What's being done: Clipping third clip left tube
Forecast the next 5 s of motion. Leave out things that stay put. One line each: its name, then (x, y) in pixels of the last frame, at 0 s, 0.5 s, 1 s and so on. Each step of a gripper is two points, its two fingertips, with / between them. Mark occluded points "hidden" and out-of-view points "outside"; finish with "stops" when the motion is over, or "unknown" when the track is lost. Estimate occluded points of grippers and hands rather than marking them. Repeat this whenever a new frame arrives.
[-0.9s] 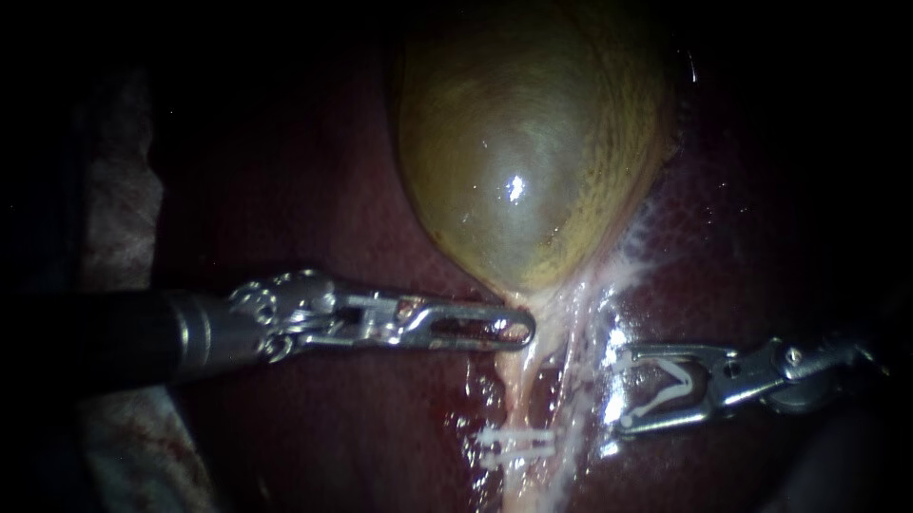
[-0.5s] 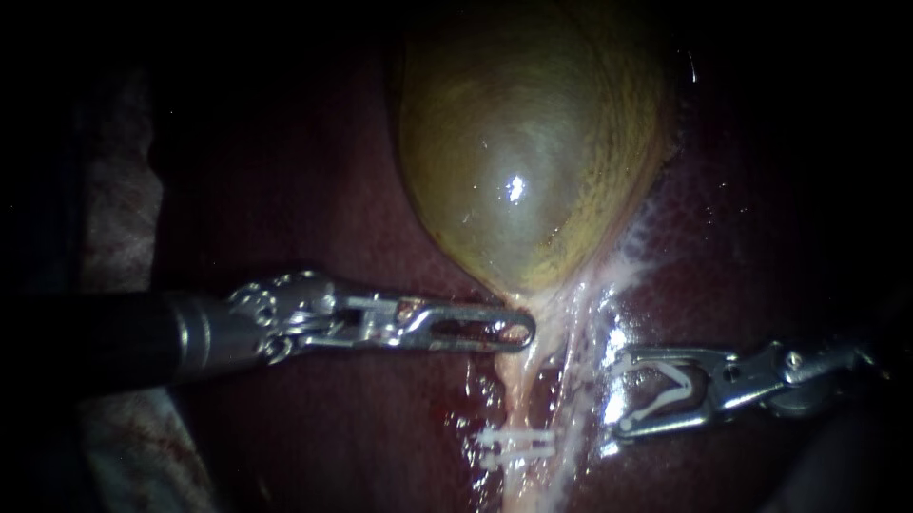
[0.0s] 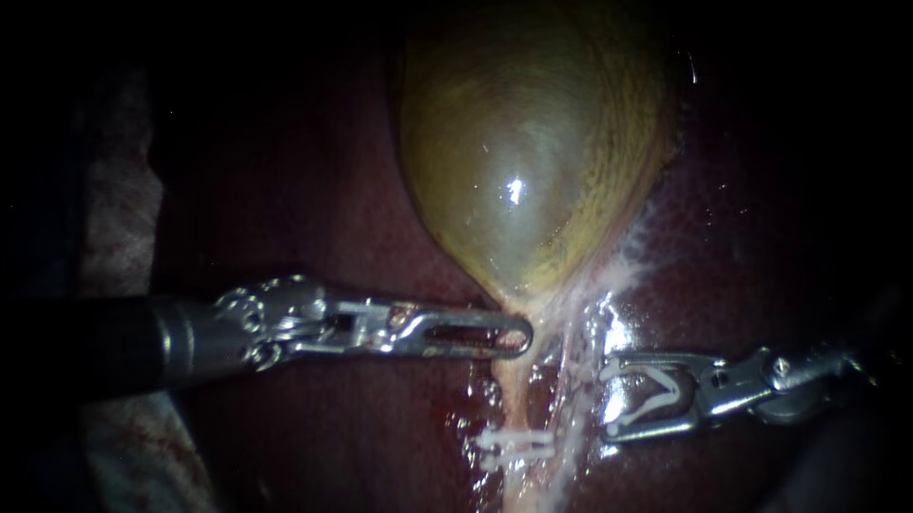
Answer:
white surgical clip: (641, 395) (632, 400) (610, 414) (580, 426) (563, 418) (552, 413) (542, 409) (529, 403) stops
pale cystic duct tube: (515, 409) (504, 414) (498, 418) (498, 418) (498, 418) (498, 418) (495, 418) stops
left gripper: (532, 333)/(529, 341) (517, 344)/(514, 351) (507, 350)/(504, 357) stops
right gripper: (602, 359)/(603, 436) (592, 364)/(594, 443) (572, 376)/(573, 457) (544, 388)/(540, 466) (529, 383)/(522, 454) (520, 383)/(509, 446) (512, 385)/(497, 439) (503, 381)/(484, 433) stops

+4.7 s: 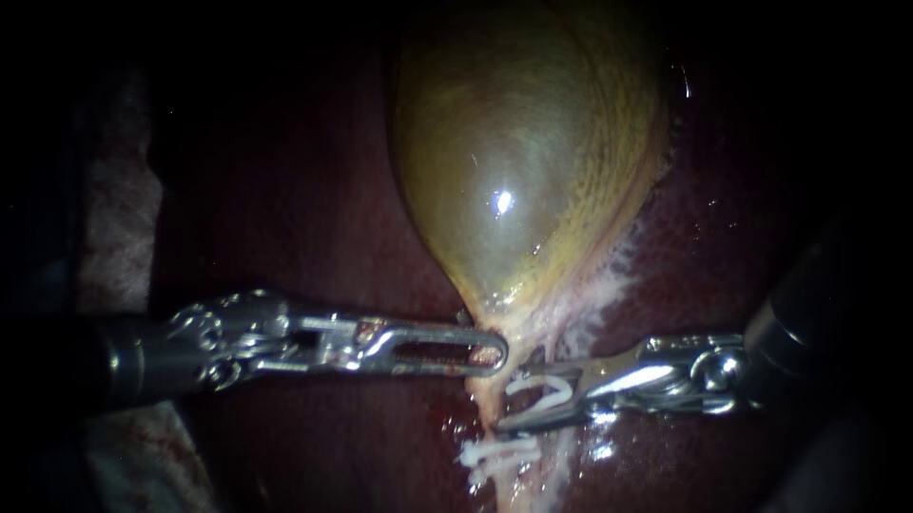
white surgical clip: (536, 399) (526, 400) (515, 400) (508, 400) (499, 404) (492, 405) (486, 405) (479, 398) (481, 396) (486, 396) (489, 396)
right gripper: (508, 378)/(495, 429) (497, 378)/(483, 429) (486, 379)/(471, 429) (478, 380)/(464, 426) (468, 382)/(455, 425) (461, 383)/(445, 428) (453, 383)/(437, 427) (445, 380)/(427, 419) (443, 382)/(429, 413) (443, 385)/(434, 407) (442, 388)/(438, 402)

